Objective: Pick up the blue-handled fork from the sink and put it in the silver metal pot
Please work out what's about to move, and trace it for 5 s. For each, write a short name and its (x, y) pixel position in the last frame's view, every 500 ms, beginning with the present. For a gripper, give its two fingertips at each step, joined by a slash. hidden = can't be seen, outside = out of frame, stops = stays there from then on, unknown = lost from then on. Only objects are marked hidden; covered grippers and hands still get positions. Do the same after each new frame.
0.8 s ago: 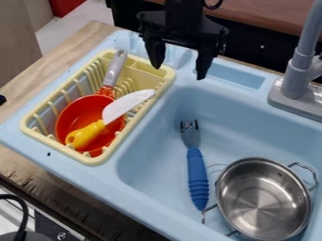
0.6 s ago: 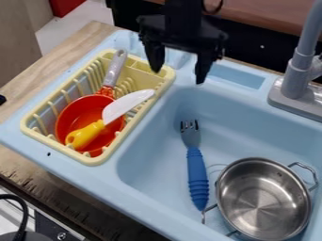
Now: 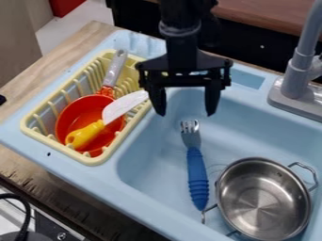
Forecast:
blue-handled fork: (195, 165) (195, 165) (195, 165) (195, 165) (194, 166) (191, 164) (178, 151) (165, 135) (176, 129) (216, 141) (247, 165)
black robot gripper: (162, 115)/(210, 115) (177, 143)/(225, 136) (175, 160)/(221, 152) (175, 171)/(220, 164) (180, 170)/(213, 166) (181, 165)/(202, 165) (170, 152)/(190, 155) (158, 134)/(179, 140) (167, 130)/(191, 134) (204, 142)/(229, 143) (234, 165)/(260, 165)

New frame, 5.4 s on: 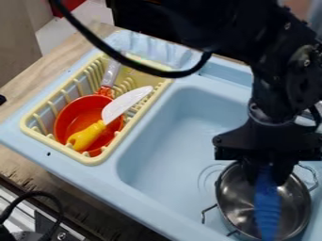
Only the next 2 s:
blue-handled fork: (266, 185) (272, 203) stops
black robot gripper: (254, 184)/(279, 185) (256, 205)/(289, 208) (243, 206)/(304, 210) (215, 175)/(273, 179) (187, 143)/(241, 148)

